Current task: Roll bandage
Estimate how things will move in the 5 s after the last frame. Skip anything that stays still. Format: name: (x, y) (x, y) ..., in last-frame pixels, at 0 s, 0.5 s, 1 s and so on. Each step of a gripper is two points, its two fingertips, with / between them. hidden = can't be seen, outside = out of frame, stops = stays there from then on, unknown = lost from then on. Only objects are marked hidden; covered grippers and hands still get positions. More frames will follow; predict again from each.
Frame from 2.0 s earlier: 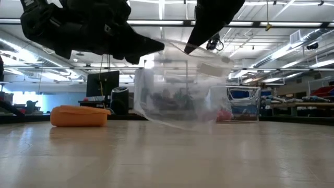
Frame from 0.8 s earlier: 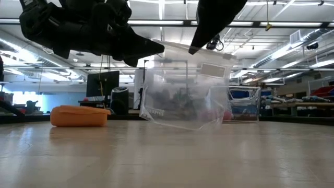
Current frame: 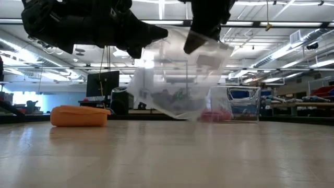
clear zip bag: (181, 73) (175, 69) (193, 77) (182, 74) (173, 68) (167, 61) (163, 53) (168, 48) (180, 52) (163, 61) (158, 57)
robot's left gripper: (166, 32)/(166, 32) (159, 24)/(159, 24) (171, 34)/(171, 34) (172, 30)/(172, 30) (173, 21)/(173, 21) (172, 15)/(172, 15) (163, 4)/(163, 4) outside (176, 16)/(176, 16) (179, 18)/(179, 18) (179, 11)/(179, 11)
robot's right gripper: (185, 52)/(186, 54) (175, 44)/(175, 44) (182, 49)/(182, 49) (178, 57)/(178, 58) (177, 49)/(176, 48) (171, 51)/(171, 51) (172, 31)/(174, 34) (174, 37)/(174, 37) (184, 30)/(184, 30) (178, 48)/(181, 49) (167, 42)/(169, 45)

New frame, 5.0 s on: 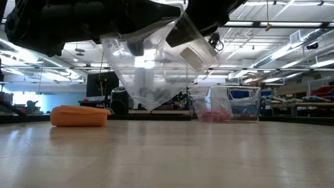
clear zip bag: (158, 57) (158, 61) (179, 51) (169, 35) (165, 29) (174, 32) (168, 42) (150, 50) (126, 54) (119, 57) (117, 60)
robot's left gripper: (179, 11)/(179, 11) (171, 17)/(171, 17) (148, 14)/(148, 14) outside outside outside (154, 5)/(154, 5) (139, 29)/(139, 29) (120, 35)/(120, 35) (115, 37)/(115, 37) (115, 39)/(115, 39)
robot's right gripper: (167, 42)/(169, 45) (172, 39)/(174, 45) outside outside outside outside (164, 5)/(164, 5) (187, 23)/(190, 28) (128, 51)/(134, 55) (88, 96)/(98, 93) (91, 121)/(99, 114)

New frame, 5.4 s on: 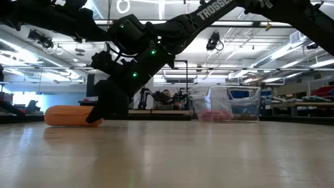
orange bandage roll: (74, 116) (115, 56) (152, 34) (159, 36) (154, 36) (151, 38) (151, 38) (139, 32) (127, 26) (142, 37) (133, 43)
clear zip bag: (116, 62) (121, 65) (126, 66) (126, 63) (120, 59) (113, 57) (119, 55) (118, 45) (117, 35) (132, 32) (126, 29)
robot's left gripper: (115, 39)/(115, 39) (114, 40)/(114, 40) (122, 39)/(122, 39) (124, 36)/(124, 36) (126, 33)/(126, 33) (132, 32)/(132, 32) (134, 23)/(134, 23) (136, 14)/(136, 14) (131, 3)/(131, 3) outside outside
robot's right gripper: (88, 120)/(93, 116) (118, 75)/(120, 77) (169, 21)/(172, 22) (169, 35)/(171, 35) (166, 37)/(168, 37) (162, 35)/(162, 37) (168, 36)/(167, 38) (152, 26)/(152, 28) (140, 24)/(141, 25) (144, 17)/(148, 22) outside

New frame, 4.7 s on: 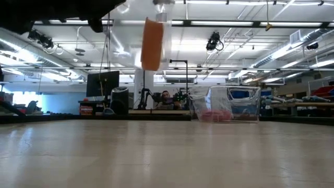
orange bandage roll: (152, 45) (121, 41) (124, 29) (121, 29) (136, 35) (157, 40) (145, 39) (137, 37) (143, 38) (169, 44) (168, 57)
clear zip bag: (141, 31) (116, 28) (115, 19) (111, 18) (125, 25) (143, 32) (134, 29) (127, 26) (133, 27) (159, 35) (151, 53)
robot's left gripper: outside outside outside outside outside (117, 10)/(117, 10) outside outside outside (124, 28)/(123, 25) (150, 2)/outside
robot's right gripper: outside/(154, 5) outside outside/(169, 4) outside outside outside (190, 5)/(191, 20) (172, 1)/(173, 11) (171, 8)/(171, 8) (184, 3)/(184, 3) (170, 12)/(170, 12)

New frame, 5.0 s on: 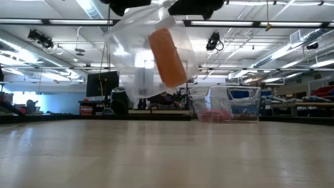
orange bandage roll: (168, 57) (161, 55) (165, 59) (164, 57) (163, 56) (167, 57) (174, 60) (181, 64) (179, 65) (174, 66) (170, 68)
clear zip bag: (151, 53) (145, 52) (147, 53) (147, 52) (146, 52) (151, 53) (161, 56) (170, 59) (169, 59) (166, 59) (162, 59)
robot's left gripper: (150, 2)/outside (162, 11)/(160, 6) outside (163, 3)/outside (164, 5)/(163, 0) (163, 4)/(163, 3) (160, 11)/(160, 11) (156, 19)/(156, 19) (159, 13)/(159, 11) (163, 4)/outside (164, 5)/(163, 1)
robot's right gripper: (170, 12)/(170, 12) (161, 5)/(161, 5) (165, 10)/(165, 10) (163, 7)/(163, 7) stops

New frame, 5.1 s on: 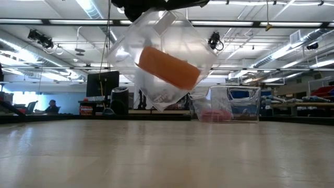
orange bandage roll: (169, 68) (178, 67) (187, 62) (174, 78) (158, 100) (149, 105) (133, 115) (126, 120) (127, 120) (130, 120) (139, 120)
clear zip bag: (162, 58) (170, 60) (181, 56) (169, 67) (153, 83) (137, 90) (106, 111) (94, 120) (95, 120) (98, 119) (110, 116)
robot's left gripper: (165, 8)/(165, 5) (162, 13)/(161, 12) (159, 18)/(159, 17) (152, 32)/(152, 31) (151, 38)/(148, 36) (141, 2)/outside (85, 2)/outside (58, 102)/(65, 86) (58, 131)/(67, 116) (75, 124)/(78, 116) (97, 94)/(97, 94)
robot's right gripper: (165, 6)/(165, 6) (165, 4)/(165, 4) (165, 2)/(165, 2) outside outside/(170, 5) outside/(177, 11) (176, 9)/(176, 21) (159, 26)/(159, 37) (158, 21)/(157, 33) (155, 17)/(154, 30) (163, 13)/(162, 26)

